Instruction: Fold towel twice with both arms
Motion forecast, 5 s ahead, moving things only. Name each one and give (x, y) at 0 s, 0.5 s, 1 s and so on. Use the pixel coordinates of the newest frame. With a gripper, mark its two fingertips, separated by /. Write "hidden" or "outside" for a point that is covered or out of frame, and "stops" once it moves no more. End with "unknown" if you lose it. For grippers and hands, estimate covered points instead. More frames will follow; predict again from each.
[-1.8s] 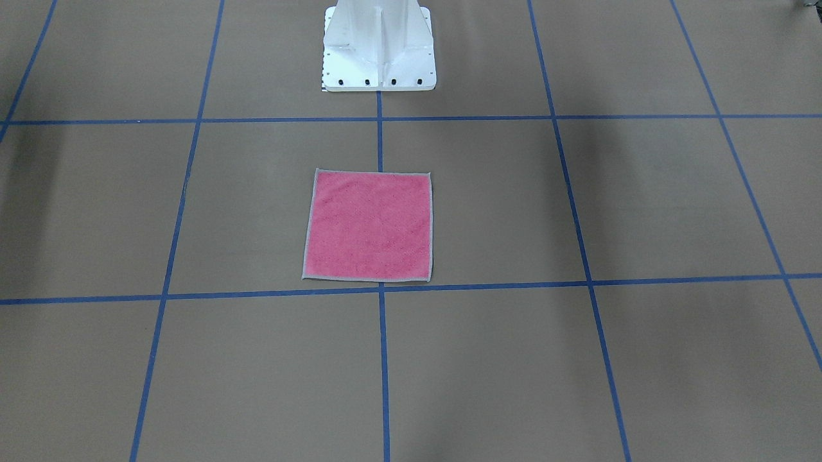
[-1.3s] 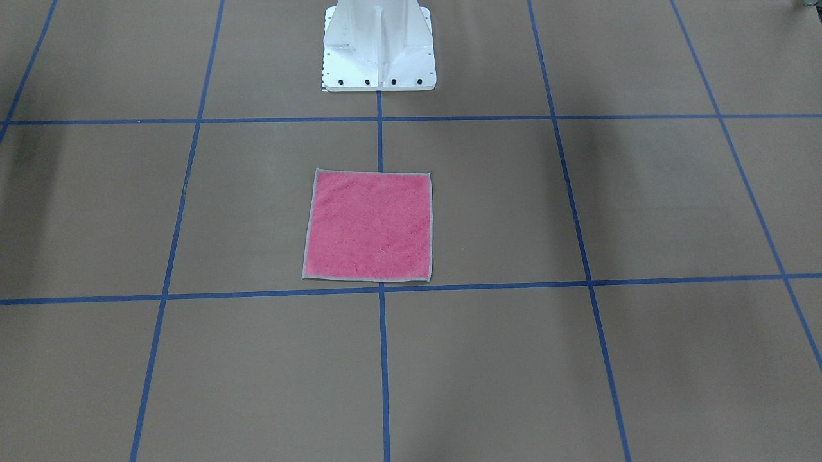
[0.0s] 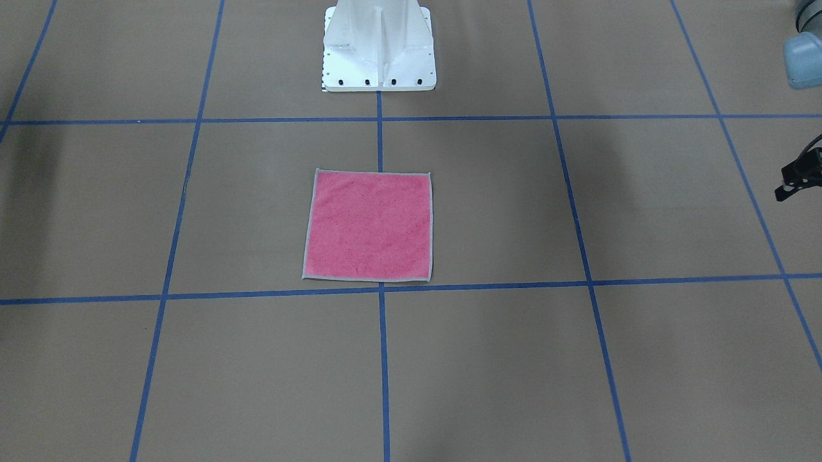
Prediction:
robot's left gripper: outside/(777, 198) (733, 205)/(688, 198) (627, 206)/(585, 211) (530, 198)/(492, 208) (474, 181)/(439, 189) (452, 169)/(417, 176) (439, 178)/(408, 184) (436, 181)/(412, 187) (434, 182)/(414, 186) stops
robot's right gripper: outside outside outside (68, 238)/(28, 235) (165, 224)/(130, 222) (232, 203)/(198, 201) (264, 194)/(230, 192) (269, 191)/(235, 189) stops

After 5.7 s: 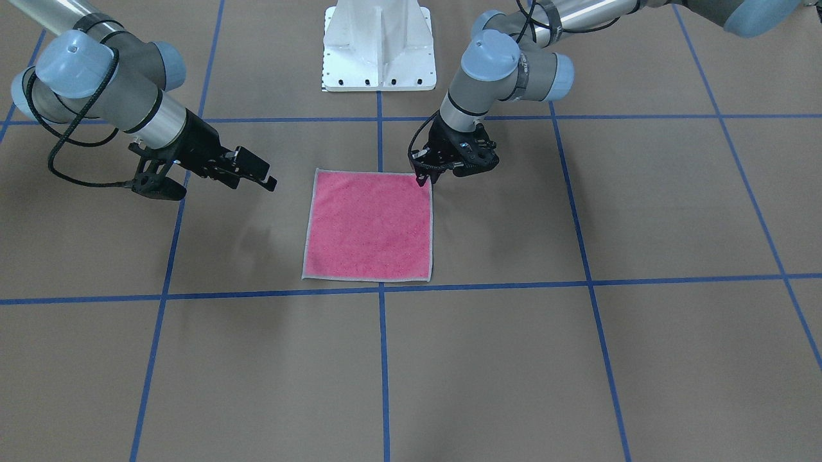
robot's right gripper: (274, 187)/(240, 186) (274, 187)/(240, 186) (274, 187)/(240, 185) (277, 186)/(243, 184) (305, 182)/(270, 181) (331, 175)/(296, 175) (334, 173)/(299, 171) (337, 170)/(302, 168) (333, 173)/(307, 171) (327, 176)/(314, 175) (324, 177)/(314, 176)

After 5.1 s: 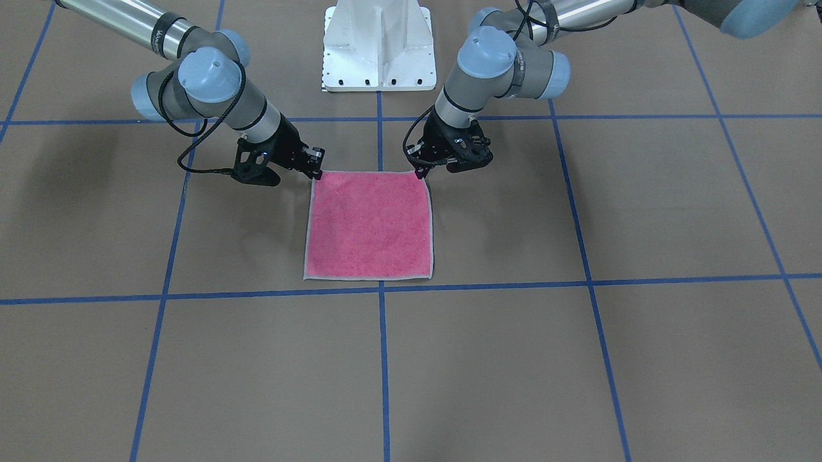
pink and grey towel: (370, 225) (370, 225) (370, 226) (371, 231) (371, 236) (371, 240) (372, 243) stops
robot's left gripper: (418, 176)/(418, 176) (411, 175)/(411, 175) (409, 185)/(409, 185) (418, 197)/(418, 197) (424, 205)/(424, 205) (431, 213)/(431, 213) (428, 221)/(428, 221) (426, 226)/(426, 226) (428, 229)/(427, 229) stops
robot's right gripper: (323, 177)/(314, 176) (319, 176)/(319, 176) (318, 181)/(318, 181) (308, 195)/(308, 195) (303, 209)/(303, 209) (309, 225)/(309, 225) (309, 232)/(308, 232) (311, 238)/(311, 238) stops

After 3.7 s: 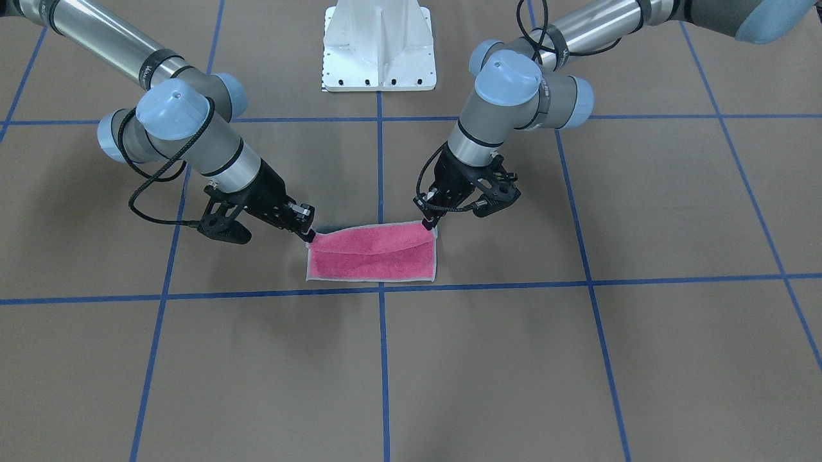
robot's left gripper: (427, 227)/(426, 227) (428, 230)/(428, 230) (430, 233)/(429, 233) (431, 235)/(423, 238) (448, 233)/(418, 246) (449, 233)/(415, 247) (442, 237)/(409, 251) (433, 230)/(401, 243) (424, 230)/(391, 243) (426, 236)/(393, 250) (418, 246)/(384, 261)
robot's right gripper: (312, 239)/(312, 239) (314, 239)/(314, 239) (312, 242)/(312, 242) (316, 244)/(308, 243) (329, 243)/(296, 238) (330, 243)/(293, 238) (321, 250)/(285, 244) (316, 254)/(280, 248) (315, 256)/(278, 249) (311, 260)/(275, 252) (308, 262)/(272, 254)

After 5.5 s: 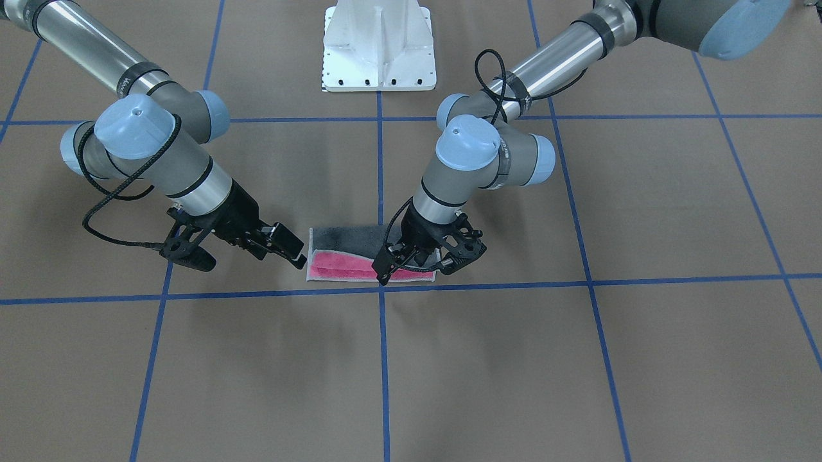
robot's left gripper: (416, 264)/(381, 281) (420, 282)/(386, 300) (428, 300)/(393, 320) (441, 301)/(404, 323) (446, 301)/(409, 323) stops
robot's right gripper: (303, 265)/(267, 257) (294, 269)/(257, 261) (293, 268)/(256, 260) (313, 251)/(277, 244) (340, 231)/(305, 227) (338, 233)/(303, 229) (333, 237)/(296, 233) (333, 242)/(296, 237) (341, 248)/(307, 243) (337, 247)/(304, 243) (332, 247)/(304, 243)

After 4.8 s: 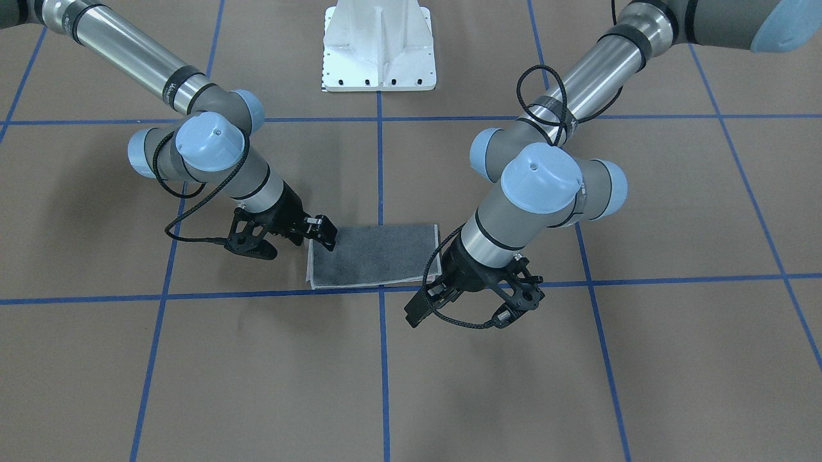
pink and grey towel: (374, 255) (374, 255) (367, 257) (342, 263) (341, 249) (355, 221) (369, 193) (373, 185) stops
robot's left gripper: (447, 299)/(411, 322) (447, 299)/(410, 321) (448, 300)/(411, 322) (448, 301)/(412, 323) (454, 305)/(417, 328) (456, 306)/(420, 329) (457, 307)/(421, 330) (459, 308)/(422, 331) (454, 303)/(418, 325) (464, 282)/(428, 301) (477, 254)/(443, 271)
robot's right gripper: (333, 247)/(302, 243) (325, 247)/(313, 245) (316, 245)/(315, 245) (281, 255)/(281, 255) (282, 235)/(281, 235) (321, 183)/(321, 183) (366, 141)/(366, 141) (389, 136)/(376, 132) (384, 156)/(352, 145) (358, 185)/(323, 176) (334, 202)/(299, 193)

